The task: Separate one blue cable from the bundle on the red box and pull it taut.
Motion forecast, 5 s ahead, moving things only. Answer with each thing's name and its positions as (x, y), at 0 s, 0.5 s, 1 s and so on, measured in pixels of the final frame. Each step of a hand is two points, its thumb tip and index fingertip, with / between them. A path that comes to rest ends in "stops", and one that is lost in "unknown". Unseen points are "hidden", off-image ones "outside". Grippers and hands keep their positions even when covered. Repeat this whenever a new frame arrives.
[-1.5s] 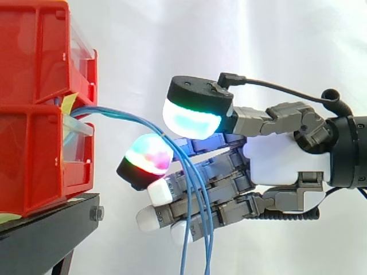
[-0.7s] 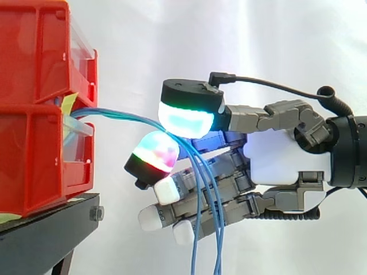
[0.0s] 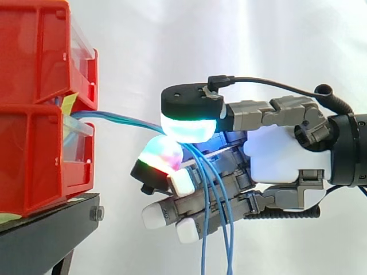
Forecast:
bundle of blue cables: (193, 153) (191, 153) (189, 153) (185, 153) (187, 151) (189, 149) (189, 149) (185, 151) (180, 152) (183, 148) (187, 143)
five-fingered robot hand: (167, 129)/(165, 149) (166, 129)/(162, 149) (166, 129)/(160, 149) (165, 128)/(156, 148) (168, 118)/(157, 145) (170, 108)/(157, 142) (167, 111)/(158, 142) (165, 121)/(157, 143) (168, 145)/(151, 142) (170, 127)/(150, 137) (166, 107)/(154, 130)

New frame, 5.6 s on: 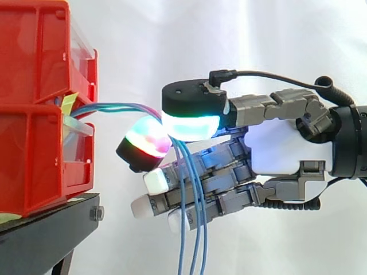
bundle of blue cables: (180, 147) (188, 144) (192, 141) (189, 143) (191, 143) (191, 143) (186, 145) (178, 148) (171, 152) (183, 149) (192, 149)
five-fingered robot hand: (167, 126)/(150, 132) (169, 112)/(152, 129) (169, 100)/(157, 126) (167, 109)/(156, 128) (170, 115)/(157, 128) (170, 98)/(157, 127) (169, 91)/(154, 130) (169, 98)/(148, 135) (169, 105)/(142, 139) (169, 110)/(153, 137) (170, 119)/(161, 138)

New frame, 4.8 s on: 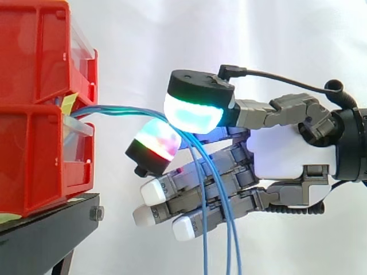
five-fingered robot hand: (169, 113)/(161, 134) (171, 128)/(162, 143) (175, 125)/(162, 143) (177, 124)/(163, 143) (177, 125)/(166, 142) (177, 126)/(169, 142) (182, 136)/(170, 143) (181, 124)/(172, 143) (176, 111)/(172, 142) (176, 123)/(171, 145) (179, 128)/(169, 146)

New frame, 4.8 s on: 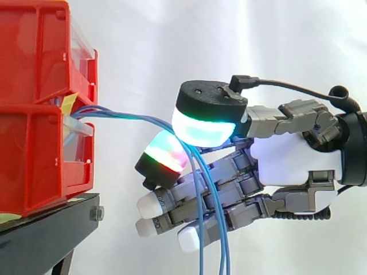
five-fingered robot hand: (178, 127)/(169, 146) (181, 130)/(168, 145) (184, 133)/(167, 143) (182, 131)/(168, 143) (179, 129)/(170, 143) (178, 125)/(172, 143) (178, 121)/(174, 144) (177, 117)/(175, 145) (177, 124)/(172, 147) (177, 132)/(168, 149) (177, 121)/(171, 143)

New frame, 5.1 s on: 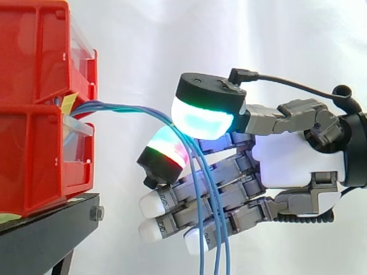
bundle of blue cables: (192, 147) (195, 148) (189, 151) (184, 153) (188, 152) (192, 151) (185, 152) (179, 148) (185, 141) (190, 135) (185, 137)
five-fingered robot hand: (177, 117)/(171, 142) (180, 118)/(177, 146) (185, 139)/(175, 149) (190, 160)/(174, 151) (186, 132)/(177, 149) (181, 106)/(181, 147) (181, 128)/(179, 148) (172, 119)/(170, 140) (172, 104)/(168, 132) (173, 88)/(166, 124) (171, 94)/(164, 128)

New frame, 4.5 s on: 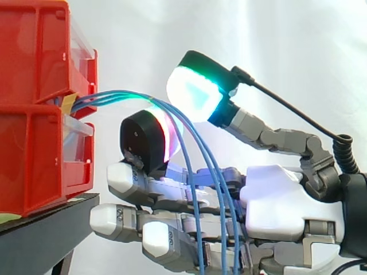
bundle of blue cables: (190, 135) (185, 137) (181, 140) (177, 142) (178, 144) (177, 147) (175, 152) (159, 161) (143, 169) (128, 174) (119, 176)
five-fingered robot hand: (173, 88)/(166, 124) (171, 94)/(164, 128) (169, 99)/(162, 132) (168, 104)/(161, 135) (165, 107)/(160, 137) (173, 108)/(163, 139) (183, 89)/(166, 151) (177, 113)/(161, 168) (170, 136)/(156, 184) (166, 167)/(151, 216) (164, 190)/(147, 241)

